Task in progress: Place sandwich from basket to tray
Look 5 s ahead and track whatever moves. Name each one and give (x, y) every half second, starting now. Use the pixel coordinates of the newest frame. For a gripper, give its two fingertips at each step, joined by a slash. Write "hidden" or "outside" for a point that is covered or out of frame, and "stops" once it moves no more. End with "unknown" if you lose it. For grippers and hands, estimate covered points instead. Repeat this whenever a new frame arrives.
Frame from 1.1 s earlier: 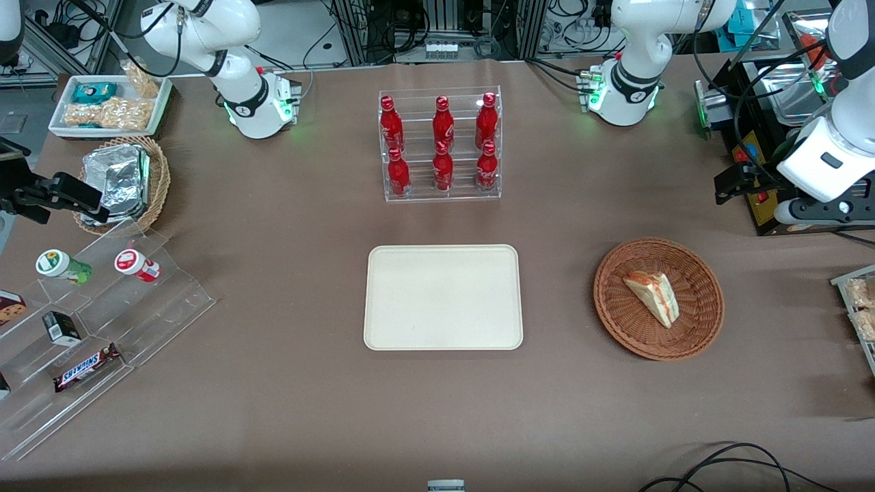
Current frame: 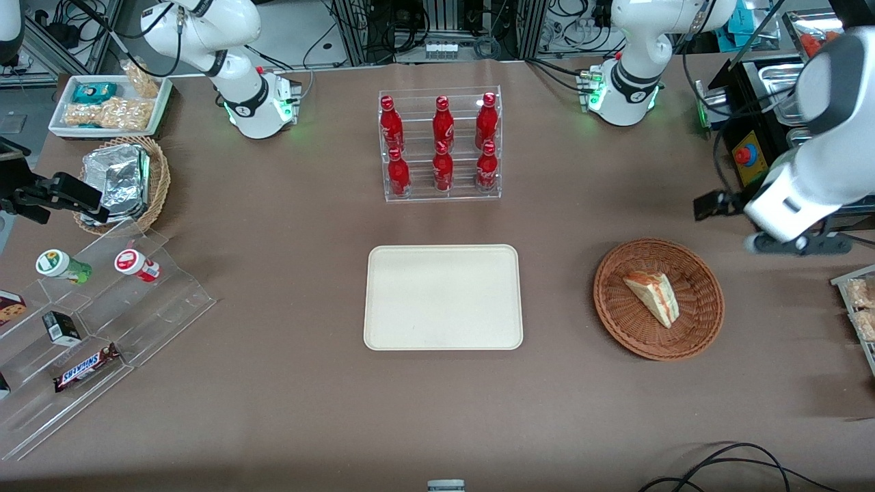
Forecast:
wedge sandwich: (654, 297) (654, 297) (653, 297) (627, 295) (601, 293) (572, 292) (514, 297) (456, 303) (439, 305) stops
gripper: (699, 216)/(751, 216) (663, 278)/(704, 269) (653, 297)/(679, 270) (652, 297)/(663, 278) (659, 284)/(664, 276) (573, 280)/(578, 277) (474, 288)/(480, 288) (441, 291)/(447, 291) (434, 291)/(452, 290) (468, 270)/(513, 264) (550, 282)/(594, 267)

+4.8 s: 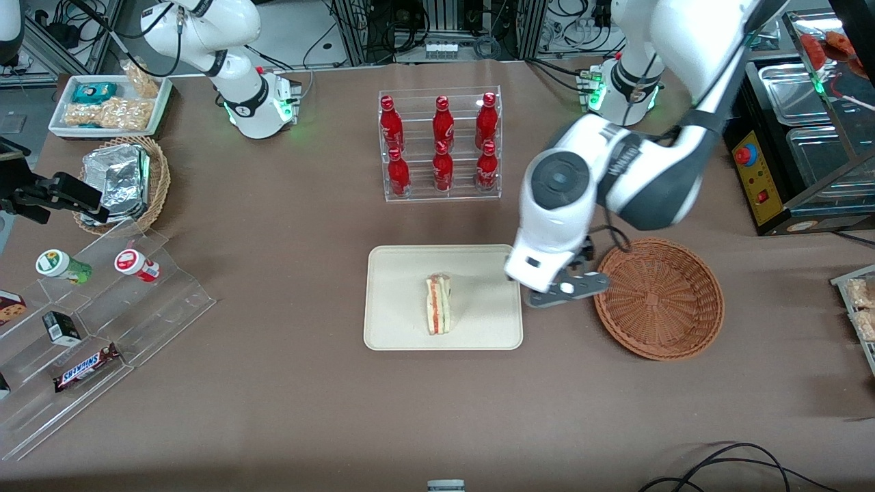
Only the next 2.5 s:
gripper: (526, 278)/(571, 266) (581, 278)/(625, 260) (620, 269)/(666, 252) (701, 226)/(755, 224) (748, 215)/(806, 213) (754, 212)/(812, 210)

